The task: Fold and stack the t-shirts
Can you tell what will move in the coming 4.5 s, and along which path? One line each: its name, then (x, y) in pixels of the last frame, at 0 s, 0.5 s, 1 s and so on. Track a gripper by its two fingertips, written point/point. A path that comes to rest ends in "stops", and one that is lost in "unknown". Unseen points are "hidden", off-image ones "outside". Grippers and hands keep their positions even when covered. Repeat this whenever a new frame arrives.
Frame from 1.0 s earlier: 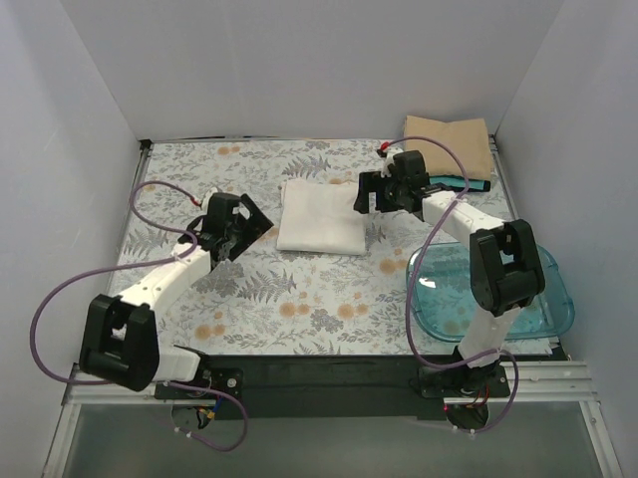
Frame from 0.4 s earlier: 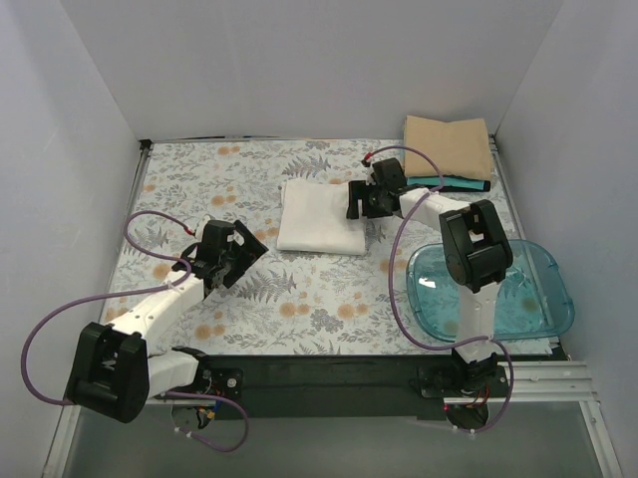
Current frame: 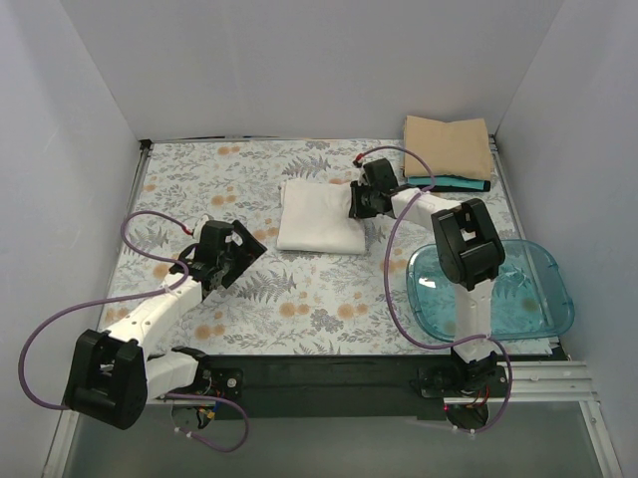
white folded t-shirt: (322, 216) (331, 208) (362, 184) (404, 149) (416, 141) (427, 141) (437, 141) (447, 141) stops
robot's left gripper: (241, 271)/(265, 248) (236, 270)/(261, 247) (230, 273)/(255, 249) (231, 274)/(256, 250) (231, 274)/(256, 250) (231, 272)/(256, 248) (233, 273)/(258, 249) (233, 272)/(258, 249) (233, 262)/(258, 238) (227, 256)/(251, 230)
robot's right gripper: (350, 215)/(353, 215) (353, 200)/(355, 199) (387, 157)/(389, 155) (420, 125)/(422, 124) (426, 112)/(428, 111) (446, 101)/(448, 100) (476, 108)/(479, 107) (480, 132)/(487, 131) (473, 124)/(508, 121) (463, 180)/(499, 187)

